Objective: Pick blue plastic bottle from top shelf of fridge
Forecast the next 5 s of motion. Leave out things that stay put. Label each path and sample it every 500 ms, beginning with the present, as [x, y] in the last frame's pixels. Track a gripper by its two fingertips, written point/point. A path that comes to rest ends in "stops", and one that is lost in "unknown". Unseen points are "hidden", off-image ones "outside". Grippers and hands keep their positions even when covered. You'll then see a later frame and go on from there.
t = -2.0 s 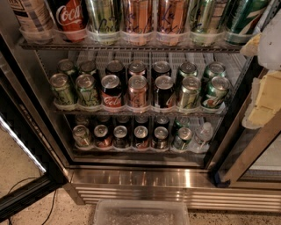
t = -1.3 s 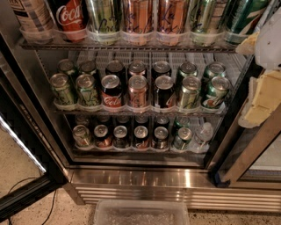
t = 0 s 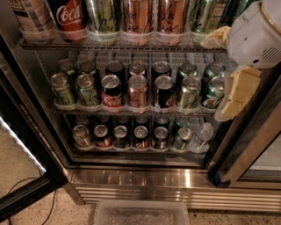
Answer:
robot gripper with yellow fingers: [217, 118]/[202, 44] [220, 123]/[204, 44] [217, 121]/[202, 26] [202, 112]/[193, 7] [173, 105]/[173, 3] [132, 108]/[136, 0] [69, 118]/[81, 0] [29, 122]/[50, 0] [27, 123]/[48, 0] [25, 124]/[46, 0] [24, 124]/[45, 0]

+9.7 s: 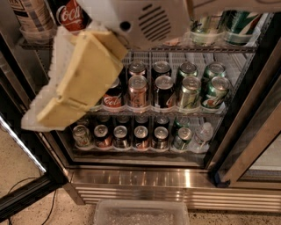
plastic bottle with pale label: [31, 12] [31, 12] [36, 11] [40, 9] [40, 9] [40, 9] [40, 9] hidden hidden hidden hidden
robot gripper with yellow fingers: [25, 124]/[46, 0] [25, 124]/[46, 0] [64, 129]/[76, 18] [103, 133]/[106, 36] [85, 112]/[88, 19] [52, 84]/[59, 5] [35, 74]/[45, 0] [21, 76]/[34, 0] [13, 76]/[30, 0] [12, 75]/[33, 0] [10, 78]/[37, 0]

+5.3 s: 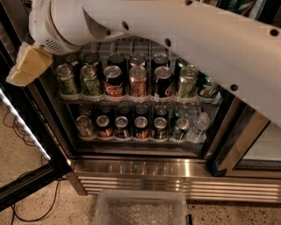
robot gripper with yellow fingers: [8, 81]/[40, 0] [6, 78]/[41, 0] [11, 83]/[45, 6] [12, 79]/[48, 6] [1, 71]/[39, 0] [5, 62]/[43, 0] [20, 51]/[52, 1] [20, 46]/[47, 1] [7, 42]/[38, 0] [9, 35]/[41, 0] [22, 31]/[52, 0]

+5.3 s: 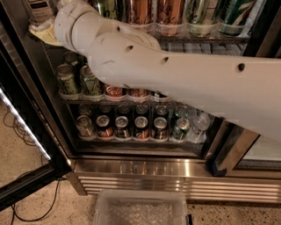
robot gripper with yellow fingers: [30, 28]/[60, 0] [15, 32]/[49, 0] [2, 26]/[40, 0] [0, 22]/[36, 0] [0, 20]/[35, 0] [0, 18]/[35, 0] [0, 15]/[36, 0] [0, 15]/[37, 0] [11, 22]/[45, 0] [23, 28]/[54, 0] [25, 25]/[54, 0]

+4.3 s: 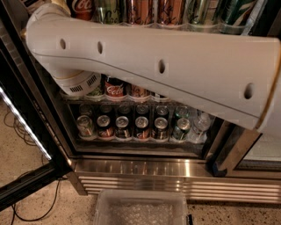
robot gripper with yellow fingers: [22, 29]/[54, 0] [24, 26]/[54, 0] [25, 24]/[54, 0] [25, 23]/[54, 0] [23, 17]/[52, 0] [21, 9]/[49, 0] [18, 0]/[46, 0] [16, 0]/[44, 0] outside outside outside

